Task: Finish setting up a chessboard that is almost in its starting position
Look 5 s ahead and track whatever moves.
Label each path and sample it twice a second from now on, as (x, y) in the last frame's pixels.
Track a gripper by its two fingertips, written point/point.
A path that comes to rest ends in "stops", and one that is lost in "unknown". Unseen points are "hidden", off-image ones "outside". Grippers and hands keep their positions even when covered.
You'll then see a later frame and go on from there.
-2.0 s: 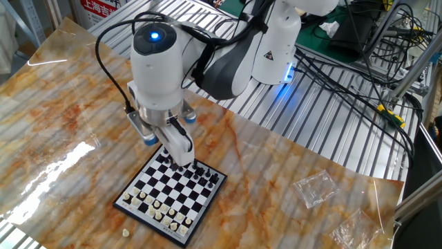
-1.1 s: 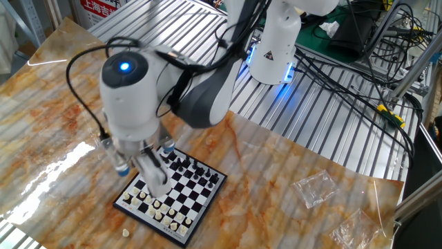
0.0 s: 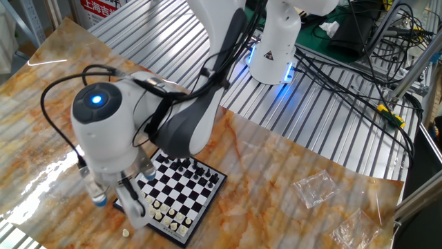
gripper: (120, 191)/(135, 220) (118, 194)/(133, 223) (118, 194)/(134, 223) (119, 194)/(134, 223) (119, 197)/(133, 226) (119, 201)/(133, 230) (120, 205)/(133, 234) (120, 210)/(133, 239) (120, 212)/(133, 242) (121, 214)/(134, 244) (121, 215)/(134, 245)

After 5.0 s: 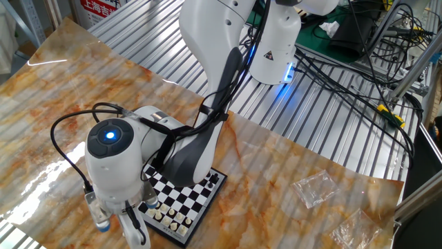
gripper: (121, 215)/(134, 245) (120, 216)/(133, 245) (120, 216)/(133, 245) (120, 216)/(133, 245) (126, 230)/(126, 230) (125, 229)/(125, 229) (127, 225)/(127, 225) (132, 215)/(132, 215) (137, 211)/(137, 211) (141, 206)/(141, 206) (143, 205)/(143, 205)

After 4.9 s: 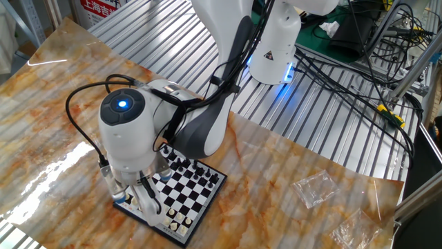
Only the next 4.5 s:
gripper: (142, 205)/(142, 205) (144, 204)/(144, 204) (144, 204)/(144, 204) (144, 204)/(144, 204) (144, 204)/(144, 204) (144, 204)/(144, 204) (144, 204)/(144, 204) (140, 194)/(149, 214) (138, 186)/(151, 214) (135, 176)/(151, 203)

